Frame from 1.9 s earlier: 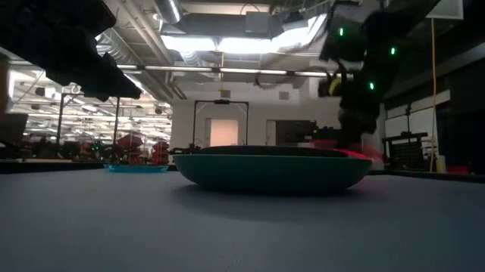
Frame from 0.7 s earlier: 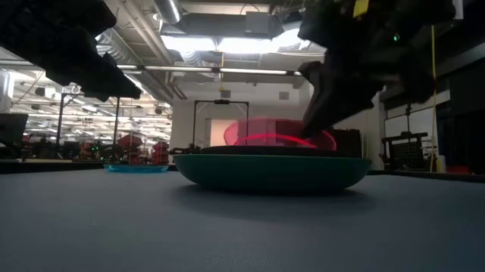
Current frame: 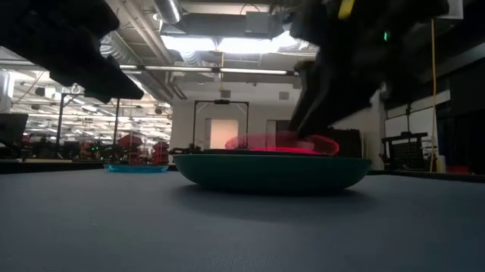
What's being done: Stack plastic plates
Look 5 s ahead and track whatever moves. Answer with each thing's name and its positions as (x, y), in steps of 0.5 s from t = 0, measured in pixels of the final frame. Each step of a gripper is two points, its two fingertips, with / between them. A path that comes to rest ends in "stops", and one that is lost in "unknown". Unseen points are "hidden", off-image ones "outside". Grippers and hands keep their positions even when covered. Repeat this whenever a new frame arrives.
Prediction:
translucent blue plastic plate: (136, 168) (136, 168) (136, 168) (136, 168) (136, 168) (134, 168) (139, 161) (172, 119) (204, 92) (241, 103) (281, 136)
robot's left gripper: (141, 95)/(135, 89) (165, 95)/(162, 91) (137, 133)/(139, 135) (132, 160)/(134, 165) (135, 169)/(137, 174) (137, 170)/(138, 171) (143, 164)/(143, 165) (173, 114)/(173, 114) (197, 57)/(197, 57) (249, 81)/(249, 81) (277, 131)/(277, 131)
robot's right gripper: (298, 126)/(290, 122) (320, 70)/(306, 77) (332, 99)/(318, 105) (333, 100)/(319, 106) (333, 100)/(319, 106) (333, 100)/(319, 106) (341, 98)/(326, 106) (372, 84)/(351, 91) (415, 76)/(388, 83) (483, 51)/(438, 66) outside/(443, 72)

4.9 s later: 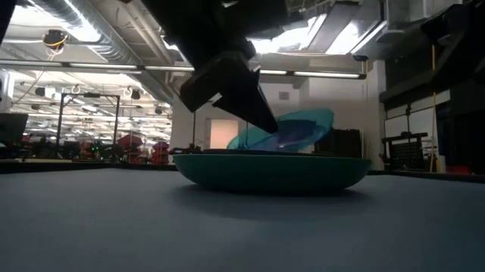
translucent blue plastic plate: (280, 134) (286, 153) stops
robot's left gripper: (275, 129)/(275, 129) (275, 131)/(274, 135) (242, 68)/(240, 69) (220, 123)/(218, 126) (216, 147)/(212, 151) (224, 163)/(220, 167) (230, 165)/(225, 169) (235, 169)/(230, 173) (229, 172)/(224, 175) (224, 149)/(221, 152) (210, 152)/(213, 151)
robot's right gripper: outside/(443, 72) outside/(444, 71) (474, 60)/(433, 68) (440, 66)/(414, 70) (417, 65)/(403, 68) (400, 62)/(395, 66) (398, 60)/(394, 65) (394, 57)/(392, 63) (391, 54)/(391, 61) (395, 58)/(393, 64) (399, 65)/(396, 69)

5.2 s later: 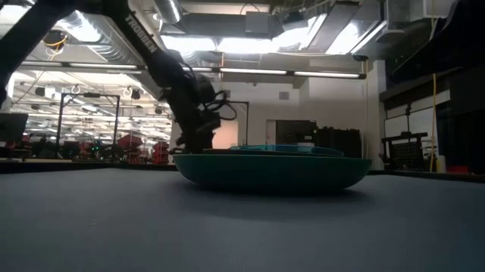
translucent pink plastic plate: hidden hidden hidden hidden (245, 113) (266, 118) (276, 137) hidden hidden hidden hidden
robot's left gripper: (208, 162)/(213, 161) (214, 171)/(218, 171) (222, 173)/(223, 173) (220, 146)/(220, 146) (230, 92)/(230, 92) (249, 118)/(249, 118) (262, 128)/(263, 127) (252, 93)/(254, 90) (198, 35)/(196, 31) (145, 42)/(144, 40) (128, 43)/(128, 43)
robot's right gripper: (399, 65)/(396, 69) (399, 65)/(396, 69) (409, 73)/(403, 78) (412, 72)/(406, 78) (413, 71)/(406, 78) (404, 56)/(398, 67) (409, 57)/(402, 69) (418, 58)/(407, 70) (354, 63)/(352, 68) (335, 55)/(334, 57) (383, 48)/(383, 48)

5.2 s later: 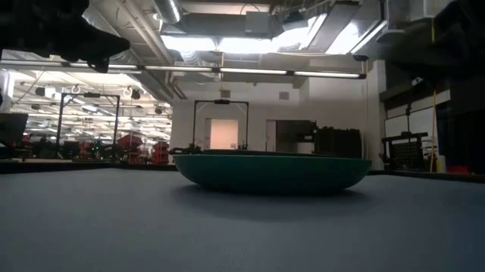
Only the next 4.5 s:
robot's left gripper: (129, 44)/(129, 44) (127, 41)/(127, 41) (110, 32)/(110, 32) (112, 56)/(112, 56) stops
robot's right gripper: (398, 50)/(398, 50) (402, 56)/(402, 56) (390, 62)/(390, 62) (385, 67)/(385, 67) (383, 72)/(383, 72) stops

